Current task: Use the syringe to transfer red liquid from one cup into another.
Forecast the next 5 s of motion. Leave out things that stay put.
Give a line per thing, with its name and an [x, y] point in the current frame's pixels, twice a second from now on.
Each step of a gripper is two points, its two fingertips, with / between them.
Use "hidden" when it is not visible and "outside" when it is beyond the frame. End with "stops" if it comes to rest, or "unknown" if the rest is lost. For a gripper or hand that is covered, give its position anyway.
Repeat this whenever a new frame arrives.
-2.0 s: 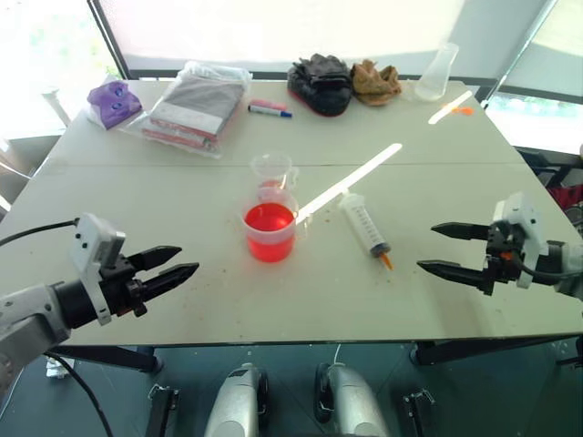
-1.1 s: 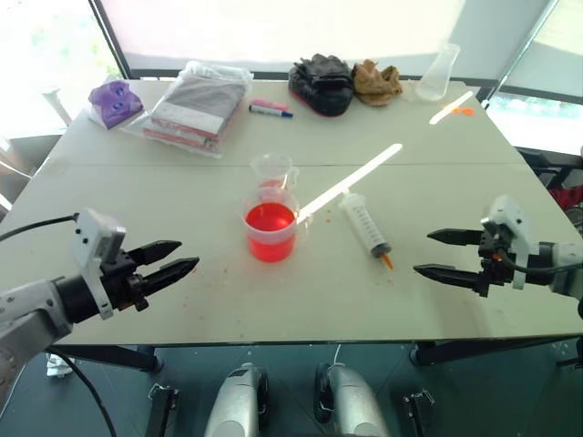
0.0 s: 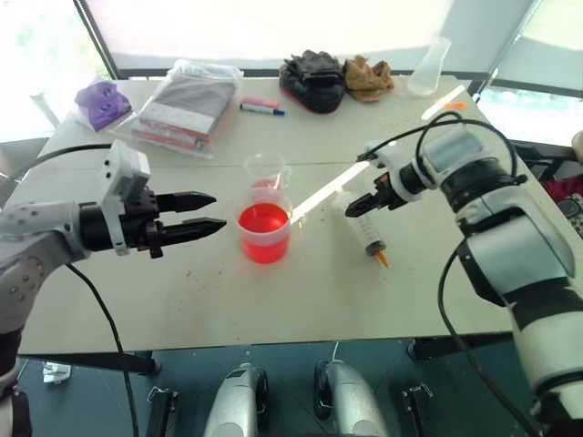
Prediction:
clear syringe with orange tip: [361, 225] [364, 224] [337, 148] [288, 101] [243, 126] [243, 146] [245, 161] [250, 168] [254, 166] [255, 162] [257, 157]
left gripper: [227, 222]/[217, 199] [233, 239]/[220, 218] [204, 213]/[188, 195] [195, 133]/[179, 115] [201, 54]/[186, 35] [225, 91]/[217, 66] [239, 114]/[235, 88] [247, 123]/[241, 98] [254, 117]/[247, 94] [254, 110]/[248, 86] [255, 102]/[249, 79]
right gripper: [345, 215]/[351, 206] [343, 222]/[357, 203] [320, 146]/[333, 137] [267, 102]/[286, 85] [220, 124]/[246, 108] [220, 148]/[246, 130] [224, 163]/[249, 145] [229, 169]/[253, 151] [234, 167]/[258, 149] stops

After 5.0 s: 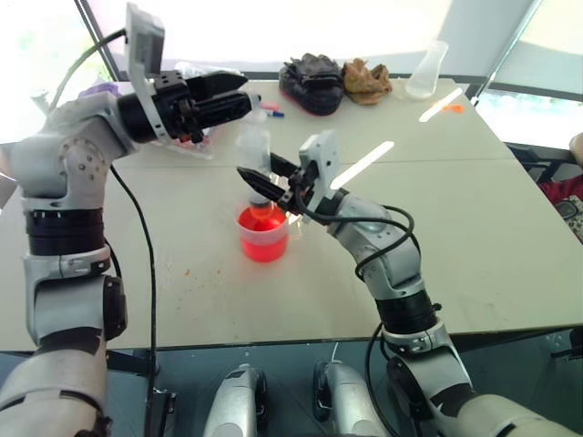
clear syringe with orange tip: [257, 157] [256, 137] [254, 93] [264, 89] [256, 84] [254, 93] [250, 100] [250, 104] [251, 112] [251, 116] [247, 122]
left gripper: [255, 102]/[249, 79] [195, 126]/[182, 106] [204, 101]/[189, 83] [219, 46]/[200, 28] [247, 46]/[230, 30] [236, 34]/[219, 18] [231, 29]/[213, 14] [228, 40]/[210, 23] [242, 60]/[228, 37] [246, 64]/[230, 42] [248, 75]/[234, 53]
right gripper: [237, 168]/[261, 151] [237, 148]/[263, 132] [233, 104]/[261, 87] [247, 96]/[271, 86] [239, 92]/[262, 79] [236, 102]/[260, 88] [234, 109]/[257, 94] [233, 112]/[257, 97] [235, 120]/[259, 106] [235, 124]/[258, 107] [231, 126]/[254, 110]

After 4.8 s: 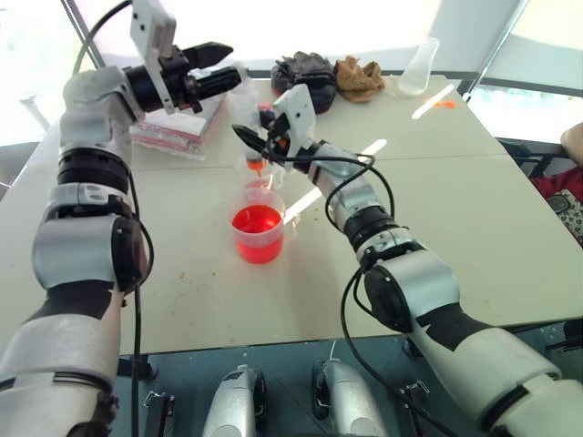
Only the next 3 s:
clear syringe with orange tip: [247, 119] [247, 126] [247, 126] [280, 55] [376, 162] [349, 222] [338, 246]
left gripper: [248, 70]/[233, 48] [248, 82]/[234, 60] [248, 83]/[233, 60] [213, 39]/[200, 25] [193, 201]/[179, 185] [185, 238]/[167, 224] [180, 250]/[159, 239]
right gripper: [231, 126]/[255, 109] [230, 127]/[253, 111] [230, 127]/[253, 109] [260, 48]/[290, 35] [355, 157]/[373, 147] [345, 211]/[354, 203] [342, 230]/[349, 223]

